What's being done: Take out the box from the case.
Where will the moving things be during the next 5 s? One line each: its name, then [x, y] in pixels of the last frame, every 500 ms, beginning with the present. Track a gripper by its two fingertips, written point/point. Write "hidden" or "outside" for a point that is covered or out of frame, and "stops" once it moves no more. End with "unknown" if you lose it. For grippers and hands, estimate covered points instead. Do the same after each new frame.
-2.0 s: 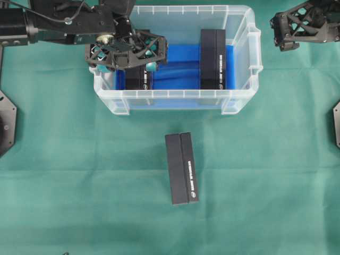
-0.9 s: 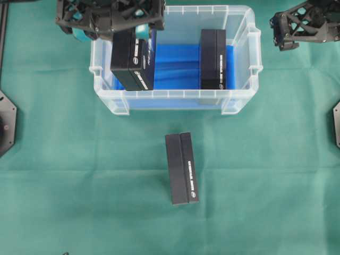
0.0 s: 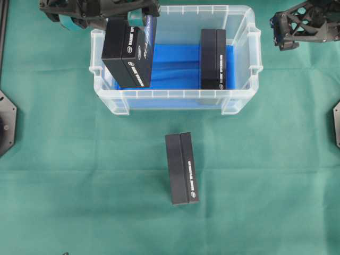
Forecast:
black RealSense box: [130, 47] [130, 47] [129, 46] [129, 46] [128, 51] [123, 87] [118, 123] [115, 153] [119, 154] [123, 158] [126, 162]
robot's left gripper: [109, 21]/[139, 19] [109, 21]/[140, 20] [109, 20]/[139, 19] [109, 20]/[139, 19] [109, 22]/[140, 21] [109, 64]/[141, 64] [95, 131]/[128, 130] [93, 147]/[125, 147] [106, 147]/[133, 147] [110, 157]/[135, 157] [109, 160]/[133, 161]
robot's right gripper: [275, 36]/[314, 35] [275, 36]/[314, 34] [275, 36]/[314, 34] [275, 36]/[314, 35] [275, 37]/[314, 35] [276, 37]/[315, 35] [276, 38]/[314, 35] [276, 39]/[314, 36] [276, 40]/[314, 37] [279, 42]/[318, 39] [280, 43]/[318, 39]

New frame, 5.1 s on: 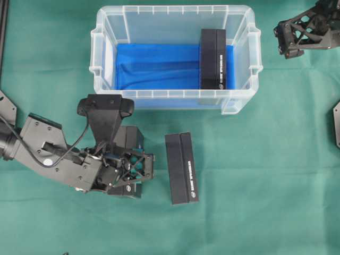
robot's left gripper: [110, 161]/[134, 162] [109, 165]/[137, 166] [105, 165]/[141, 165] [90, 157]/[130, 156] [82, 143]/[125, 143] [56, 144]/[99, 145] [10, 140]/[52, 139] [6, 100]/[47, 99] outside/[33, 53] outside/[32, 49] outside/[36, 49]
robot's right gripper: [280, 44]/[318, 40] [279, 44]/[318, 40] [279, 44]/[318, 41] [279, 45]/[318, 41] [279, 45]/[318, 41] [279, 45]/[318, 41] [280, 45]/[319, 41] [281, 45]/[319, 41] [281, 44]/[320, 43] [282, 44]/[321, 44] [256, 47]/[294, 47]

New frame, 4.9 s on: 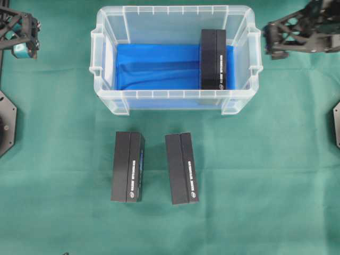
robot's left gripper: outside/[35, 49] outside/[40, 47] outside/[40, 47] stops
robot's right gripper: [269, 46]/[308, 46] [218, 47]/[257, 47] [199, 50]/[238, 49] [199, 49]/[238, 49] [199, 50]/[237, 49] [199, 50]/[237, 49] [199, 50]/[237, 50] [197, 55]/[234, 54] [200, 56]/[236, 56] [194, 58]/[229, 58] [195, 60]/[228, 59]

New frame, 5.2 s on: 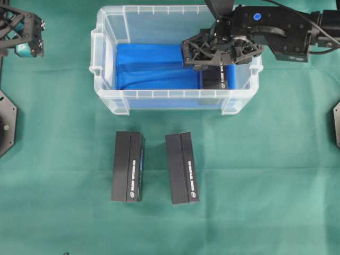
black RealSense box: [214, 63] [214, 63] [215, 58] [223, 51] [236, 41] [240, 38] [240, 38] [240, 38] [239, 39] [236, 66] [244, 119]
robot's right gripper: [199, 60]/[225, 60] [199, 59]/[225, 59] [203, 50]/[230, 51] [210, 36]/[240, 37] [223, 18]/[257, 19] [225, 16]/[259, 17] [225, 16]/[259, 17] [225, 16]/[259, 17] [224, 16]/[259, 17] [219, 51]/[253, 48] [228, 110]/[263, 103]

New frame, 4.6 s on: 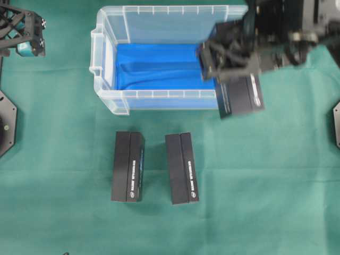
black RealSense box: [236, 73] [246, 131] [246, 144] [242, 151] [233, 158] [231, 160] [229, 162] stops
robot's right gripper: [220, 62]/[255, 58] [229, 122]/[265, 115] [231, 136]/[267, 131] [228, 143]/[260, 138] [222, 151]/[249, 148] [219, 154]/[246, 152] [220, 156]/[247, 153] [215, 155]/[252, 151] [214, 145]/[254, 143] [217, 141]/[261, 140] [248, 142]/[292, 142]

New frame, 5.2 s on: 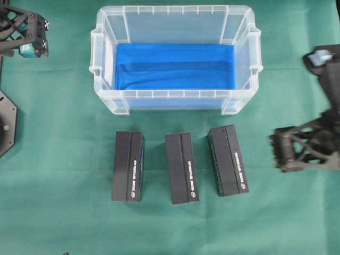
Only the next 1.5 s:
robot's left gripper: [8, 47]/[47, 47] [11, 49]/[49, 49] [15, 54]/[53, 55] [15, 55]/[53, 55]
robot's right gripper: [271, 143]/[315, 143] [301, 143]/outside [300, 107]/outside [302, 58]/outside

